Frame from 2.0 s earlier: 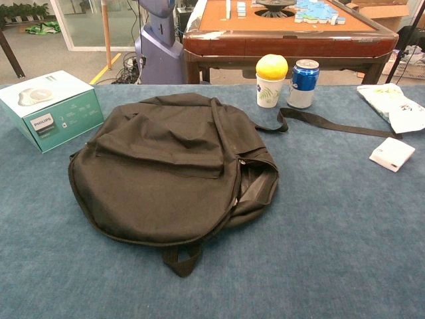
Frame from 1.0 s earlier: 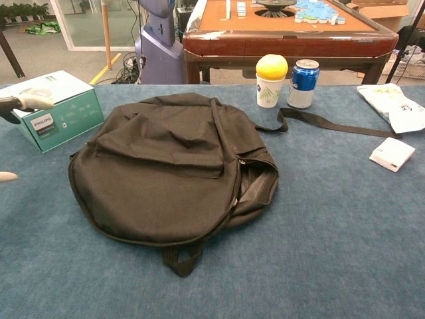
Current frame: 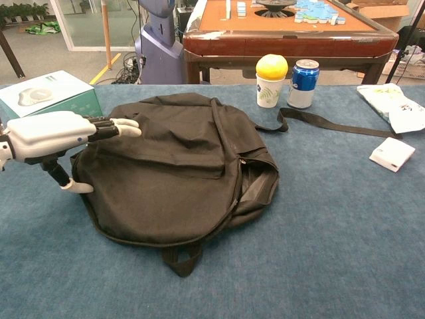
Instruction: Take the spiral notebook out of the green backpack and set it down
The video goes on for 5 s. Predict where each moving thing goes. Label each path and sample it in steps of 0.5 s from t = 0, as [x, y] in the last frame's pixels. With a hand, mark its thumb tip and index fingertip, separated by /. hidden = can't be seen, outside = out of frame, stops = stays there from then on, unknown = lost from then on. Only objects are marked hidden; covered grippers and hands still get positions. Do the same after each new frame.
dark green backpack: [173, 171] [175, 169] [173, 170] [170, 165] [168, 155] [168, 152] [168, 151] [167, 151] [166, 151] [165, 151] [162, 150]
tan spiral notebook: hidden hidden [184, 177] [183, 177] [180, 176] [180, 175] [180, 175] [179, 175] [179, 175] [178, 175] [175, 174]
left robot hand: [92, 189]/[140, 134] [106, 172]/[133, 154] [105, 138]/[127, 133] [101, 110]/[117, 110] [105, 96]/[115, 100] [108, 92]/[117, 97] [107, 91]/[116, 96] [106, 93]/[115, 97] [104, 94]/[113, 98] [102, 94]/[111, 99] [99, 94]/[108, 98]
right robot hand: outside outside outside outside [421, 216]/[354, 140] [354, 212]/[294, 147] [280, 207]/[236, 154] [238, 207]/[207, 161] [226, 214]/[198, 171] [224, 217]/[192, 169] [217, 215]/[182, 167]

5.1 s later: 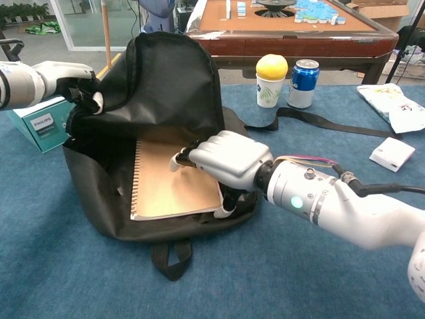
dark green backpack: [161, 150] [159, 150] [159, 148] [159, 145] [157, 142] [156, 144] [155, 153] [154, 174] stops
tan spiral notebook: [175, 173] [167, 166] [163, 160] [163, 156] [170, 151] [186, 145] [252, 60] [310, 81] [312, 128] [294, 152] [263, 149]
left robot hand: [98, 94]/[107, 98] [98, 94]/[107, 98] [98, 92]/[106, 97] [94, 87]/[103, 92] [91, 84]/[100, 88] [90, 87]/[99, 91] [91, 94]/[99, 96] [102, 118]/[116, 79] [82, 109]/[96, 64] [74, 118]/[89, 70] [71, 115]/[84, 68]
right robot hand: [215, 215]/[179, 167] [199, 203]/[167, 169] [190, 186]/[174, 173] [188, 170]/[182, 165] [194, 143]/[189, 138] [211, 100]/[205, 93] [317, 0]/[311, 0] [371, 7]/[363, 6] [363, 55]/[352, 49] [315, 89]/[309, 84] [314, 84]/[294, 28]

